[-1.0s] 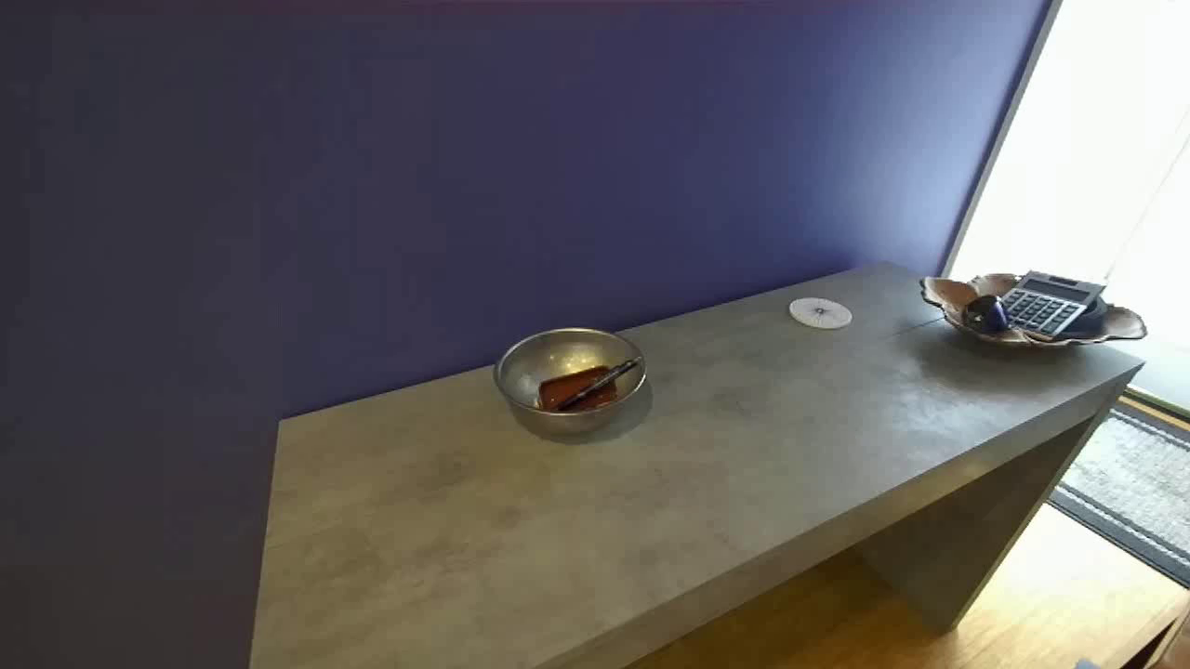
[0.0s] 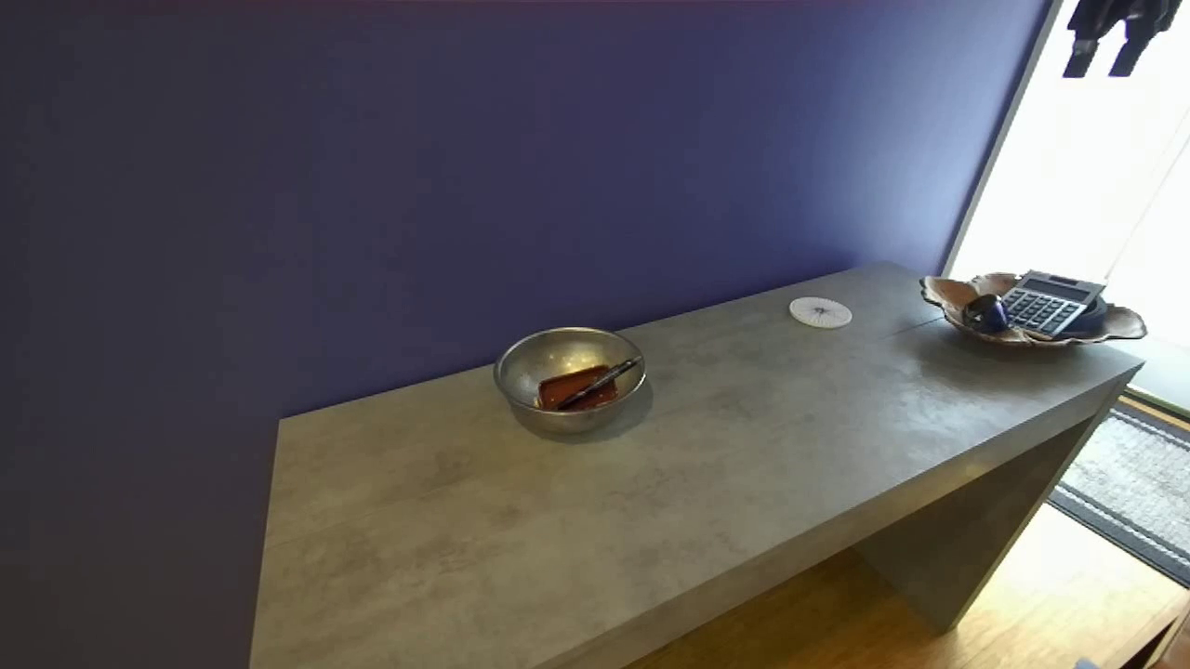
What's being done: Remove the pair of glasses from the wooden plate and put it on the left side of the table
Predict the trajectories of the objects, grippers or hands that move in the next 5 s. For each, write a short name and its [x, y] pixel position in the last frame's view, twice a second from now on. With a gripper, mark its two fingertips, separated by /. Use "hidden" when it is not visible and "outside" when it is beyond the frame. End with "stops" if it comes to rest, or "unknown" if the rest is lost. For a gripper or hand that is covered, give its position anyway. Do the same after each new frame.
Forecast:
dark sunglasses: [989, 312] [989, 312] [989, 312] [989, 312] [989, 312] [989, 312] [988, 311] [969, 294] [944, 272] [918, 250] [857, 259]
black robot gripper: [1073, 76]/[1119, 74] [1014, 213]/[1087, 203] [1012, 249]/[1091, 242] [967, 267]/[1047, 269] [967, 286]/[1043, 294] [970, 305]/[1031, 313] [986, 308]/[1011, 313] [973, 293]/[986, 297] [948, 273]/[960, 277] [924, 252]/[933, 256] [864, 258]/[873, 262]

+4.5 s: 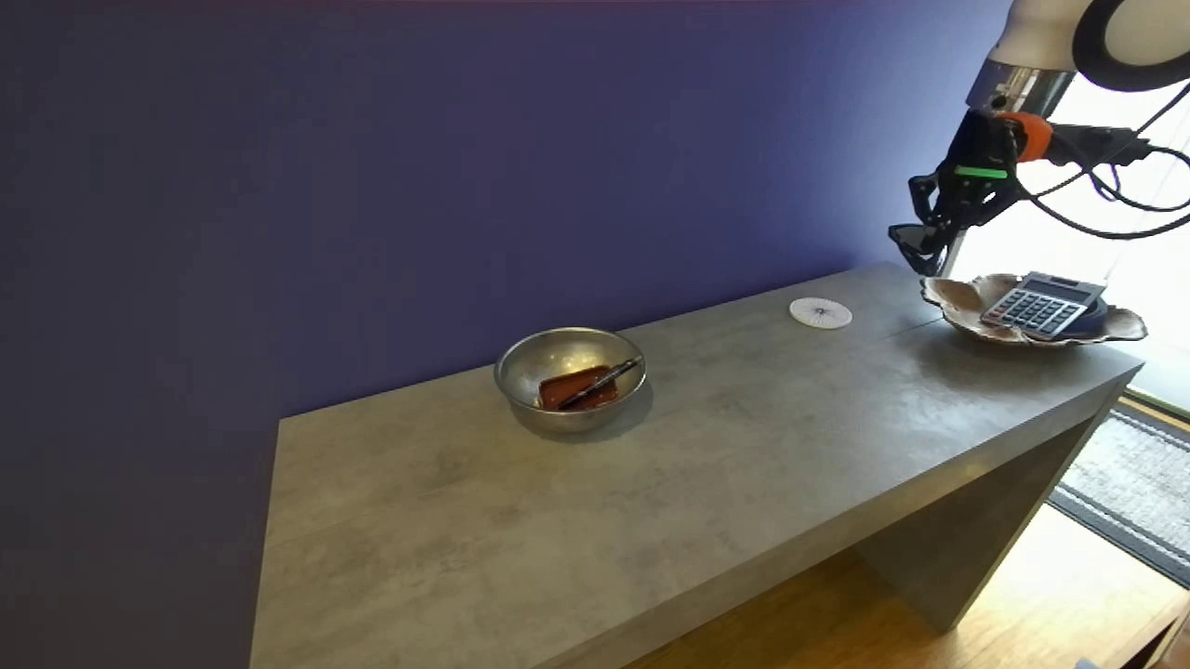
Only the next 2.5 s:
dark sunglasses: [917, 249] [853, 260] [791, 273] [741, 302] [690, 330] [656, 349]
black robot gripper: [922, 251]/[932, 255] [860, 259]/[869, 263] [798, 269]/[807, 273] [746, 296]/[754, 300] [693, 322]/[701, 327] [658, 340]/[666, 346]

